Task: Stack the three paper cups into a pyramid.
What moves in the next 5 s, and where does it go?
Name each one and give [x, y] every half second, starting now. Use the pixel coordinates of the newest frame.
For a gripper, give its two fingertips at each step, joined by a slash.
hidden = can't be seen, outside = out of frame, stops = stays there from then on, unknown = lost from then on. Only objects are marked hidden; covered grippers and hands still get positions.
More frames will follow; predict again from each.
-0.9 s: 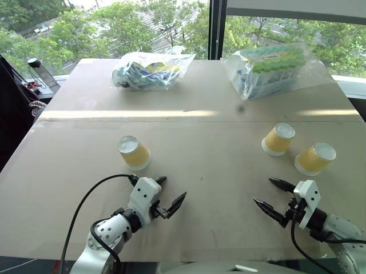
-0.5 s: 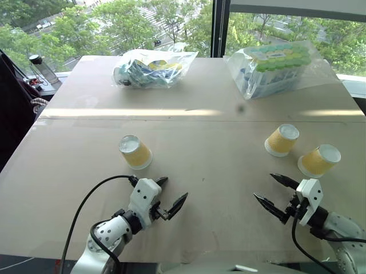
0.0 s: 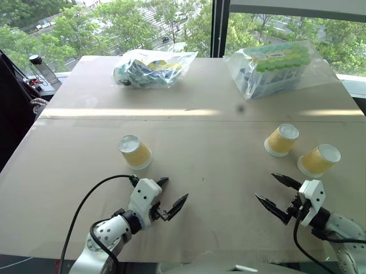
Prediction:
yellow paper cup: [319, 160] [316, 159] [316, 159] [316, 159] [313, 158] [282, 168] [220, 144] [205, 138] [203, 138] stops
yellow paper cup: [281, 140] [279, 139] [278, 139] [278, 139] [278, 139] [273, 137] [278, 138] [278, 138] [275, 137] [270, 137] [248, 137]
yellow paper cup: [135, 153] [133, 153] [132, 154] [132, 154] [132, 154] [127, 155] [131, 154] [131, 153] [129, 154] stops
left gripper: [169, 178]/[189, 194] [185, 154]/[200, 178] [206, 150]/[214, 181] [213, 151]/[220, 184] [214, 144]/[223, 178] [198, 151]/[211, 179] [166, 152]/[187, 169] [169, 145]/[192, 162] [189, 137]/[209, 159] [198, 134]/[217, 159] [182, 146]/[202, 166]
right gripper: [255, 194]/[271, 174] [267, 151]/[292, 136] [301, 147]/[335, 140] [308, 150]/[341, 147] [308, 151]/[331, 149] [278, 165]/[296, 157] [215, 141]/[230, 131] [218, 133]/[235, 122] [248, 128]/[271, 119] [261, 128]/[285, 120] [240, 132]/[258, 124]

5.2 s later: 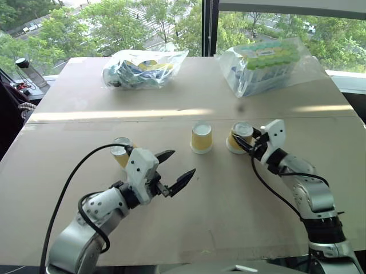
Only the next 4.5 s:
yellow paper cup: [240, 138] [228, 138] stops
yellow paper cup: [128, 154] [130, 153] [132, 153] [131, 152] [130, 150] [154, 138] [196, 118] [217, 109] [216, 115] [216, 115]
left gripper: [176, 151]/[196, 168] [165, 152]/[188, 167] [140, 154]/[169, 162] [114, 159]/[145, 160] [113, 148]/[139, 146] [141, 131]/[162, 132] [188, 106]/[204, 114] [214, 93]/[227, 107] [211, 95]/[229, 115] [214, 83]/[233, 107]
right gripper: [232, 134]/[248, 126] [221, 140]/[237, 130] [233, 165]/[248, 148] [245, 185]/[255, 159] [246, 182]/[256, 152] [252, 174]/[266, 146] [263, 165]/[284, 139] [268, 158]/[292, 135] [266, 157]/[289, 133] [263, 161]/[285, 136]

